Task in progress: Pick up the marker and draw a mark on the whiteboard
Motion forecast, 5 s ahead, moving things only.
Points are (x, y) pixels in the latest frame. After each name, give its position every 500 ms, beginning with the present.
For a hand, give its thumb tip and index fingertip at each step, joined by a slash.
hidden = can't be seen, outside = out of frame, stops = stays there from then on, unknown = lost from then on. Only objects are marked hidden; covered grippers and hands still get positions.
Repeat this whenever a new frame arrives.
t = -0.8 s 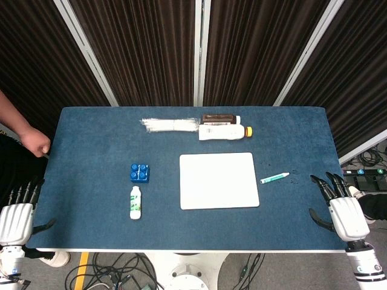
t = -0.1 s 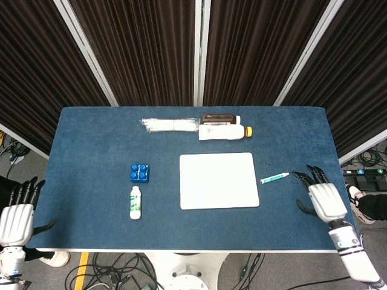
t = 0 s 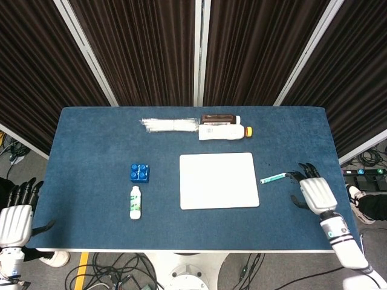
green and white marker: (275, 178) (275, 178) (275, 178) (274, 178) (258, 178) (228, 174) (214, 172) (210, 176) (208, 181) (212, 182) (240, 177)
right robot hand: (291, 196)/(286, 174) (277, 182)/(272, 167) (271, 183)/(265, 169) (269, 182)/(263, 170) (252, 180)/(249, 173) (225, 174)/(224, 169) (211, 172)/(211, 167) (207, 177)/(207, 172) (205, 182)/(204, 177) (208, 183)/(207, 178) (235, 180)/(234, 173)

